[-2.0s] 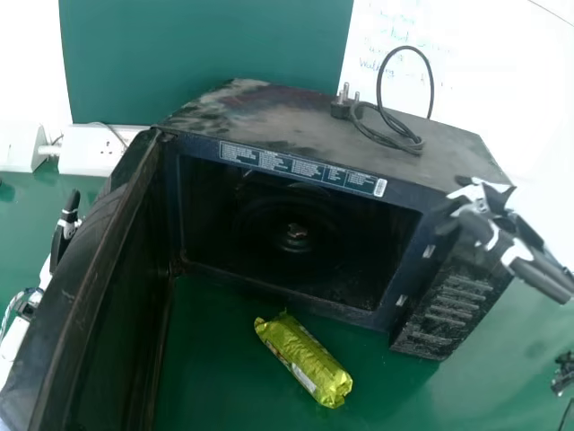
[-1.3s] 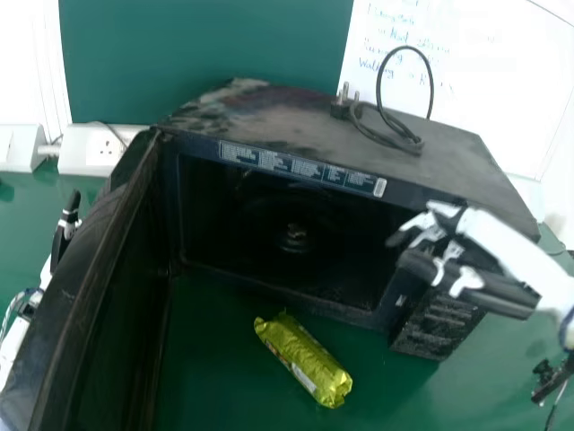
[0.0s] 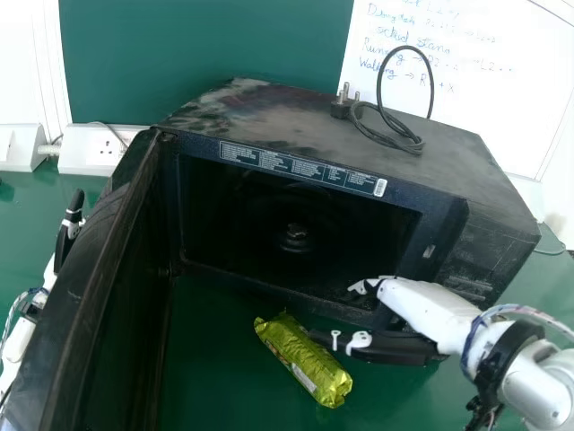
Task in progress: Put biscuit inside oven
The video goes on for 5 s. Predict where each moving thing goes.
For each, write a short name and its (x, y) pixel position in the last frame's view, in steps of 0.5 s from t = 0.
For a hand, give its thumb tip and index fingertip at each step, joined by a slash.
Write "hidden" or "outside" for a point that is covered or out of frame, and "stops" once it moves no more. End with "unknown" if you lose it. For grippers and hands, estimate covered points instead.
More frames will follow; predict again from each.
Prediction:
right robot hand: (309, 334)/(341, 295) (295, 360)/(331, 326) (293, 369)/(330, 339) (287, 372)/(324, 344) (282, 369)/(319, 339) (277, 372)/(315, 340) (277, 371)/(313, 338) (283, 364)/(314, 333) (289, 364)/(315, 332) (293, 360)/(319, 330) (294, 358)/(326, 332)

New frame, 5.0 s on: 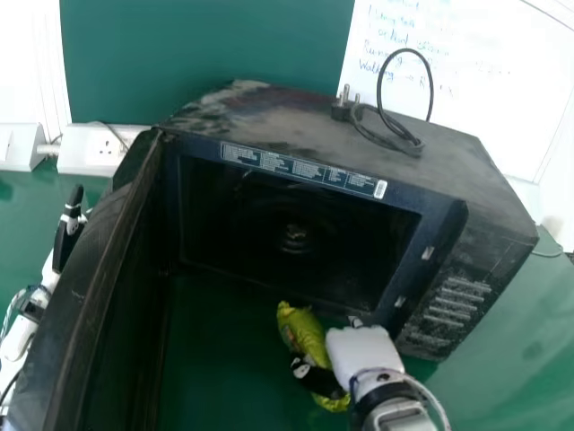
yellow-green biscuit packet: (313, 356) (324, 313) (302, 280) (281, 249) (273, 231) (273, 215) (284, 207) (280, 217) (267, 234) stops
right robot hand: (294, 358)/(326, 332) (303, 317)/(337, 289) (283, 281)/(320, 257) (264, 253)/(297, 228) (257, 234)/(288, 213) (261, 221)/(287, 197) (273, 210)/(299, 189) (272, 218)/(300, 192) (269, 236)/(301, 202) (291, 246)/(326, 207) (313, 257)/(351, 213)

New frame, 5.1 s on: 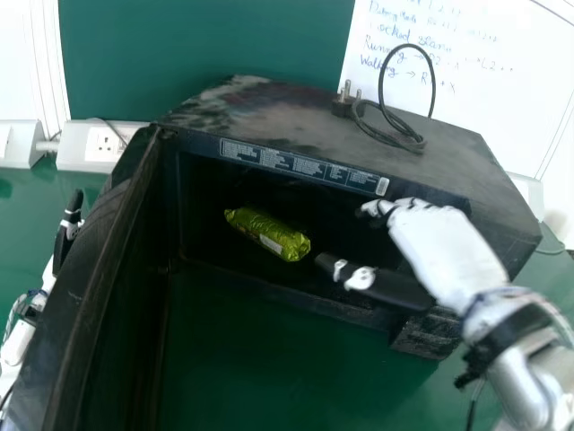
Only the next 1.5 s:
black microwave door: (99, 307) (107, 309) (231, 300) (286, 260)
left robot hand: (78, 191)/(103, 219) (78, 193)/(105, 218) (115, 212)/(147, 243) (128, 220)/(162, 241)
right robot hand: (317, 259)/(356, 214) (466, 148)/(452, 152) (556, 121)/(523, 140) (568, 119)/(540, 140)

